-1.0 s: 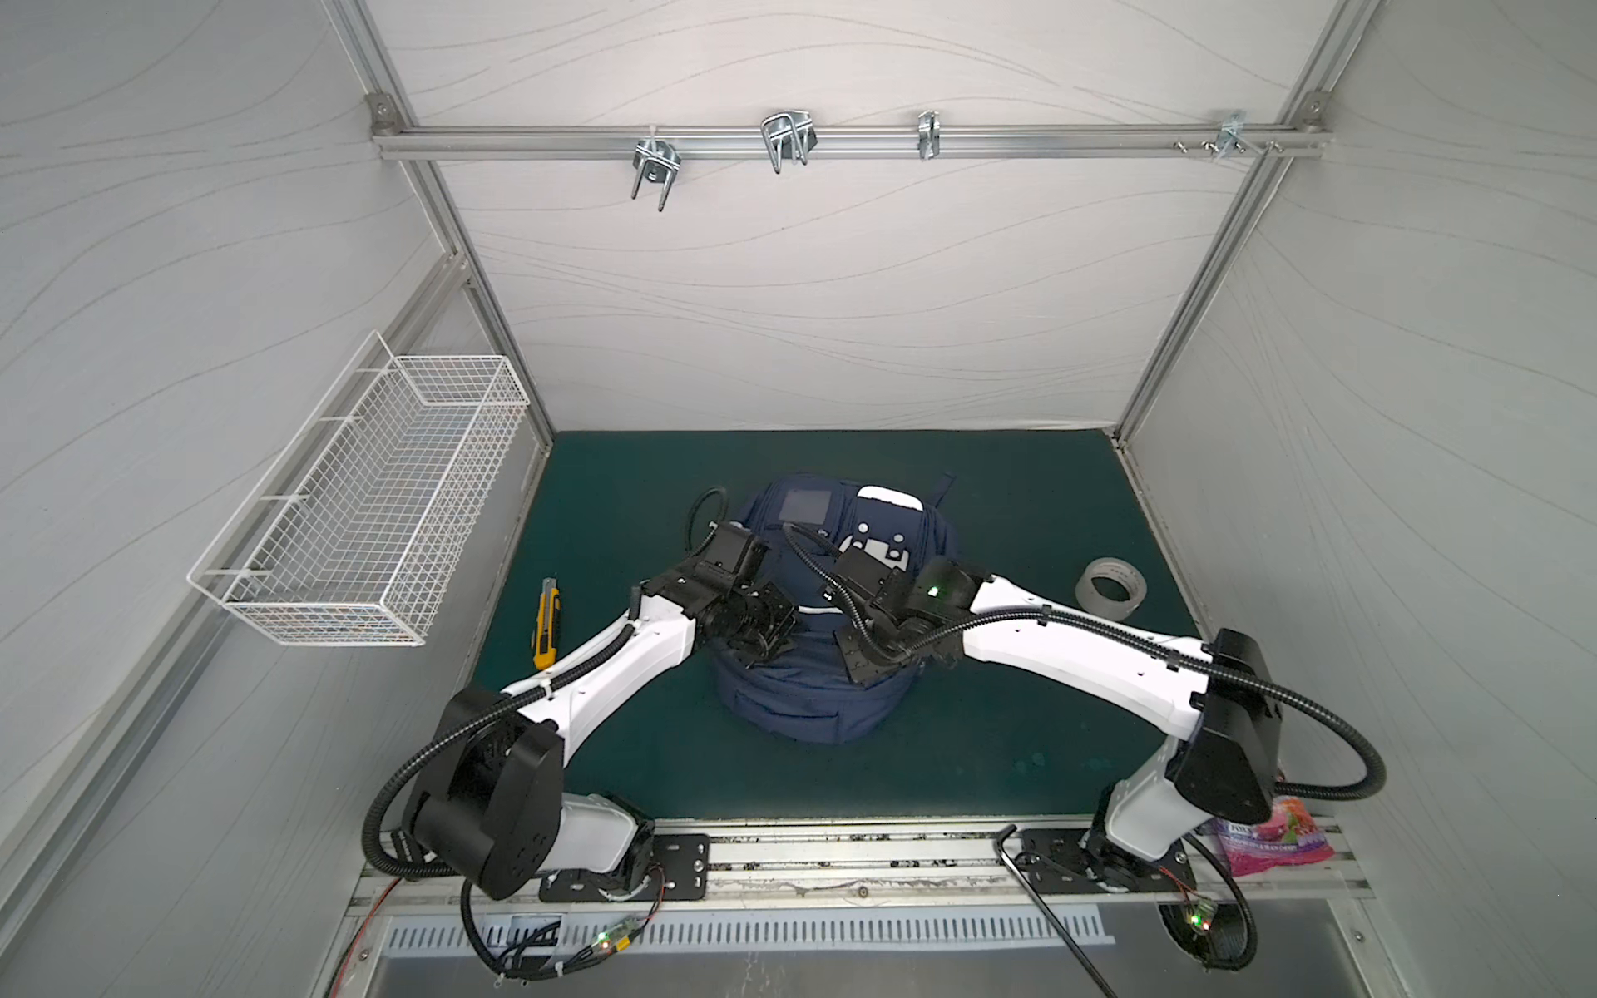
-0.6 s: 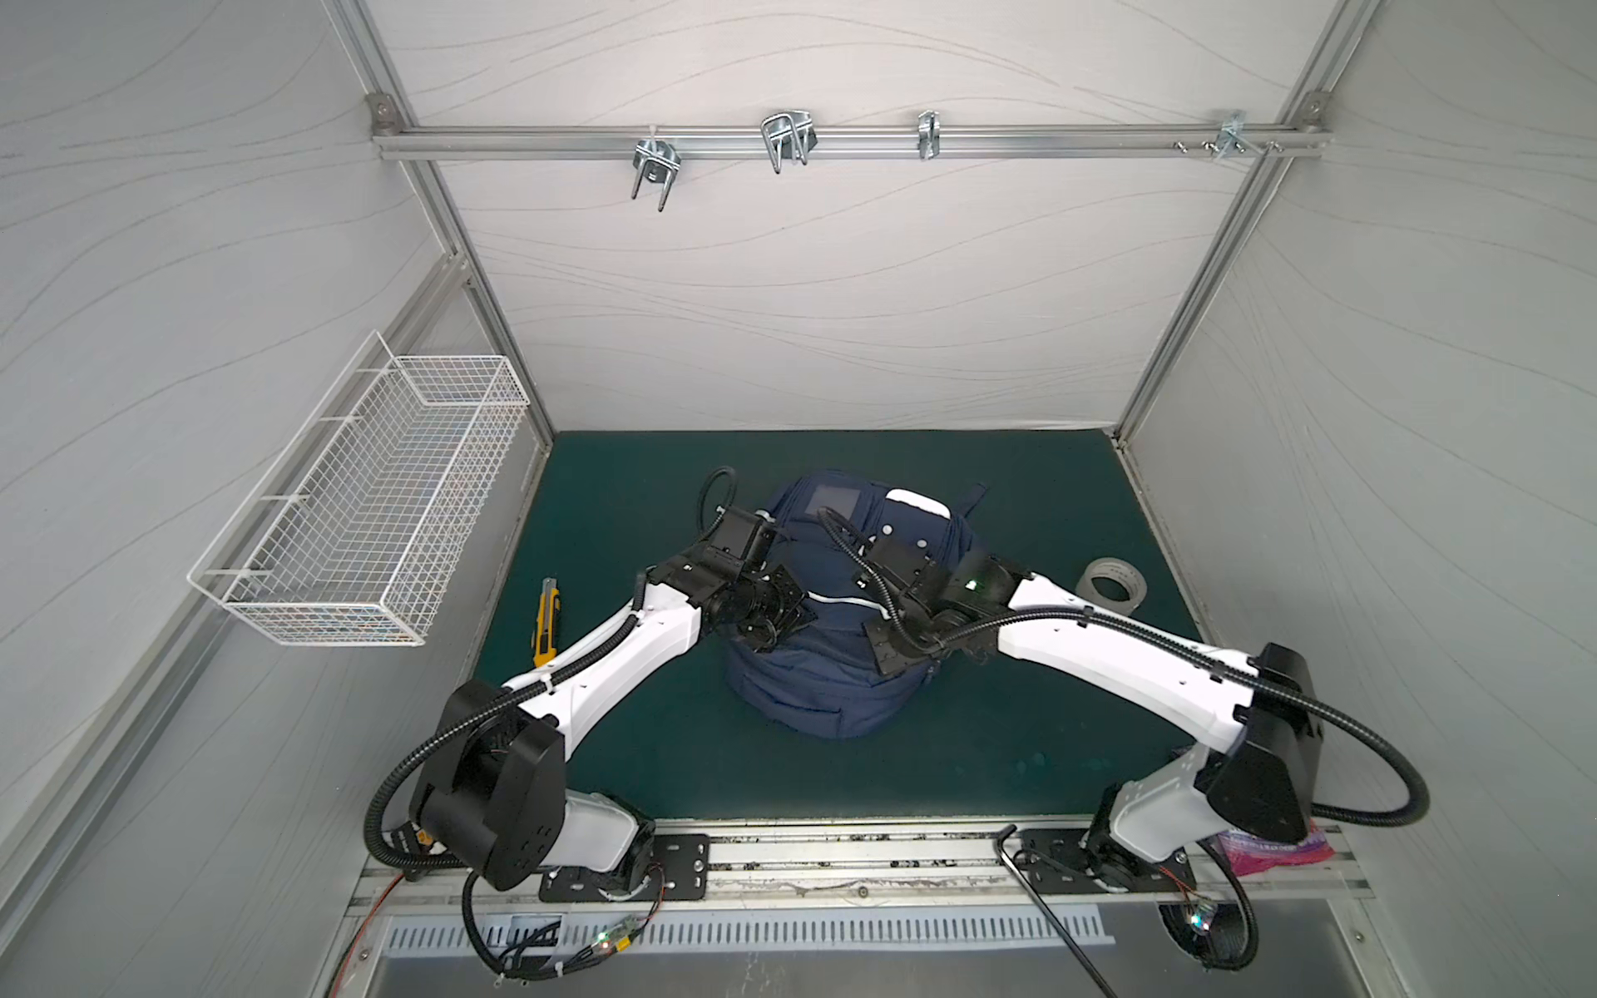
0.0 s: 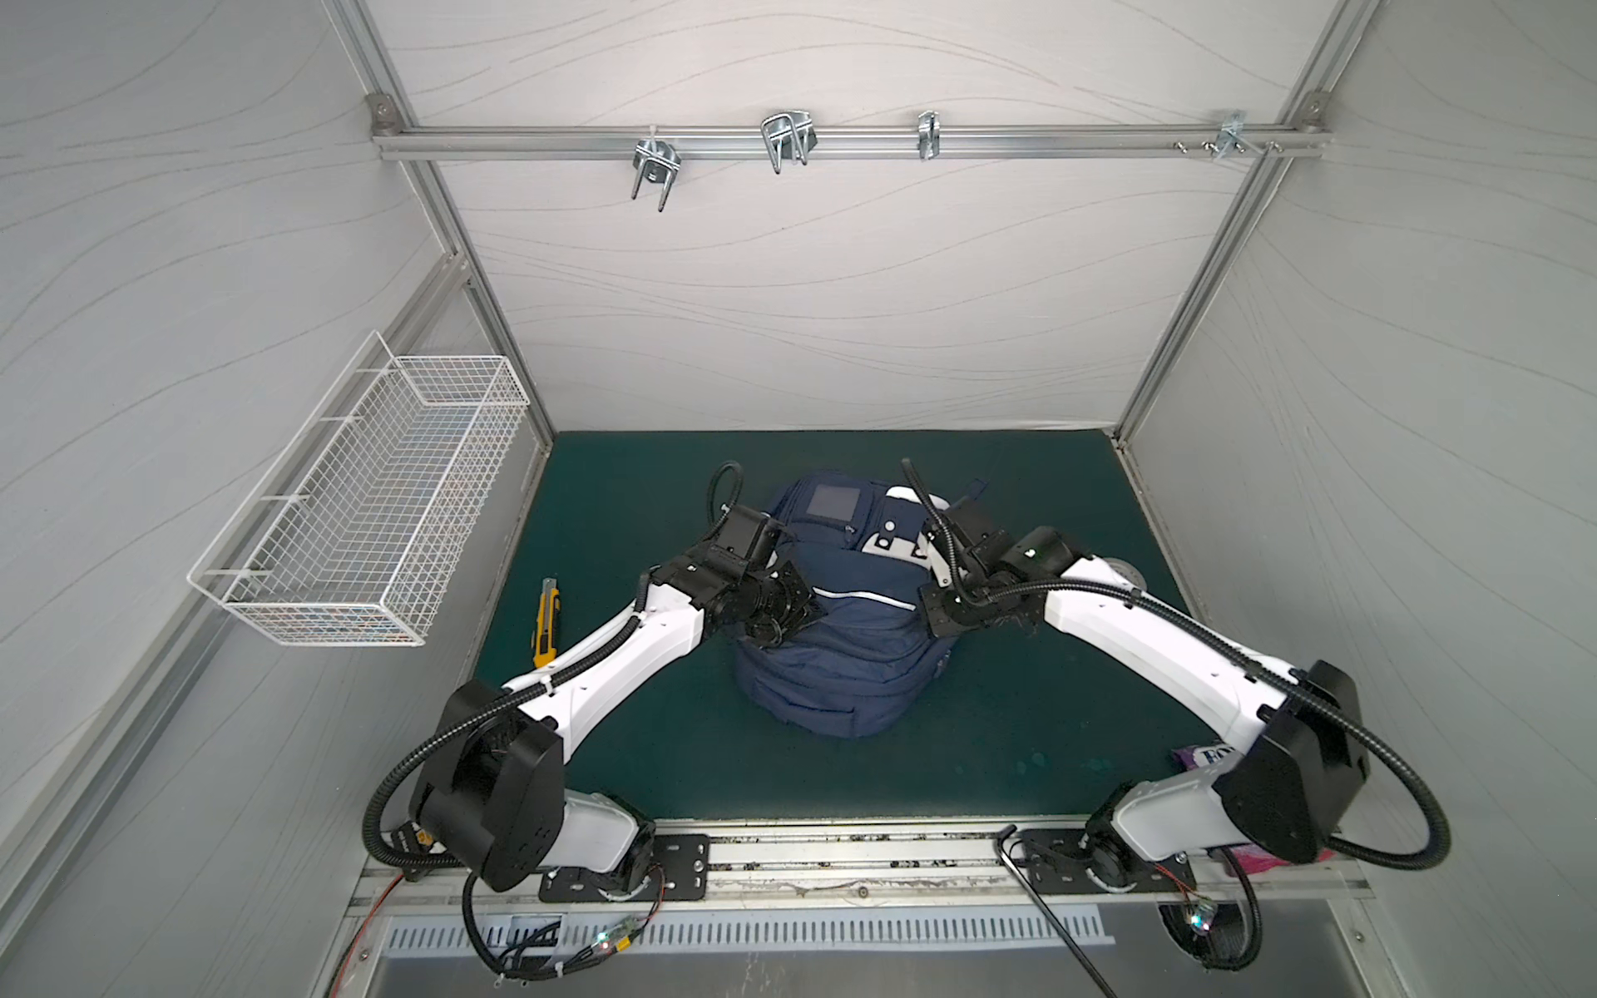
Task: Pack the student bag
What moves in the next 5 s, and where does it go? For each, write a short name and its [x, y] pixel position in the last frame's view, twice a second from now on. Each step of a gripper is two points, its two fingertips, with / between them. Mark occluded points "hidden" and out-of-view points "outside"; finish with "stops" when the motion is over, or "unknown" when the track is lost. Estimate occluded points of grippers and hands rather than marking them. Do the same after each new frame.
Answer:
left gripper: [811, 616]/[798, 629] [840, 610]/[828, 623] [852, 607]/[837, 621] [847, 534]/[838, 557] [722, 570]/[716, 593] [689, 577]/[686, 595] stops
right gripper: [928, 614]/[933, 626] [945, 597]/[950, 610] [948, 594]/[953, 606] [962, 530]/[963, 554] [1011, 572]/[1011, 599] [1053, 606]/[1051, 629] [1029, 575]/[1028, 600] [1003, 568]/[1005, 591] stops

